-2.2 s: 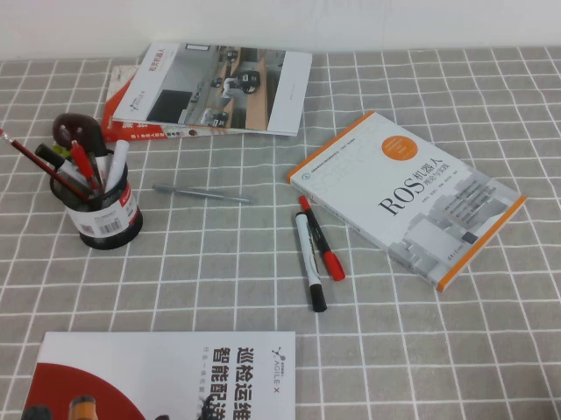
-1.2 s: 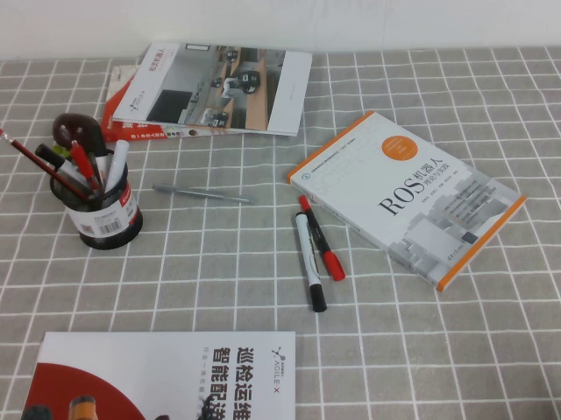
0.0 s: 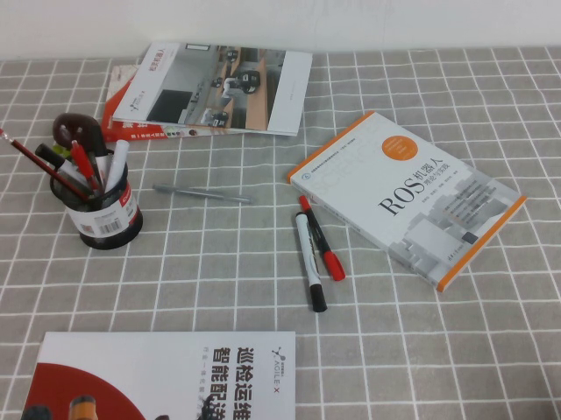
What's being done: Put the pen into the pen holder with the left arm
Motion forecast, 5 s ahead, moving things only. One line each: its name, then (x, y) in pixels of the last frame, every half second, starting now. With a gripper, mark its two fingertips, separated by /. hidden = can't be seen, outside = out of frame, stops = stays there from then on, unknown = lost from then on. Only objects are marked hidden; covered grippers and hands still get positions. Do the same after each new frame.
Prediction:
white marker with black cap: (310, 262) (310, 262) (310, 262) (310, 262) (310, 262) (310, 262) (309, 262) (308, 262) (297, 262) (251, 199) (136, 136)
black pen with red cap: (322, 238) (322, 238) (322, 238) (322, 238) (322, 238) (322, 238) (323, 238) (323, 238) (331, 240) stops
robot's left gripper: outside (53, 323)/(53, 323) (97, 239)/(97, 239) (231, 228)/(231, 228) (322, 227)/(326, 228) (291, 238)/(327, 241) (288, 261)/(321, 263) (291, 260)/(322, 263) (295, 263)/(303, 265) (273, 180)/(282, 183) (144, 137)/(156, 140)

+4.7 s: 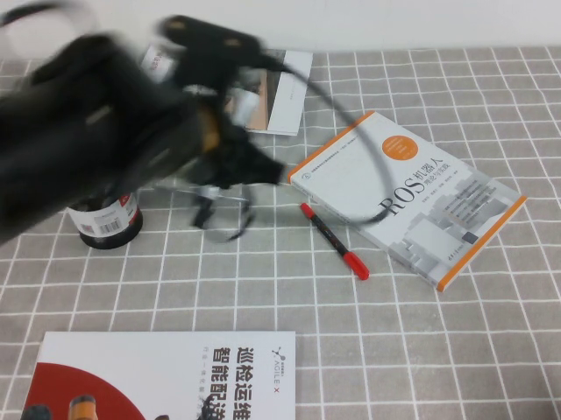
white marker with black cap: (224, 157) (77, 122) (78, 127) (62, 113) (57, 124) (57, 134) (66, 149) (87, 175) stops
robot's left gripper: (224, 157)/(234, 161) (78, 137)/(91, 138) (73, 139)/(85, 141) (61, 125)/(71, 125) (53, 119)/(63, 118) (52, 138)/(61, 137) (57, 138)/(67, 138) (39, 123)/(71, 122) outside outside outside

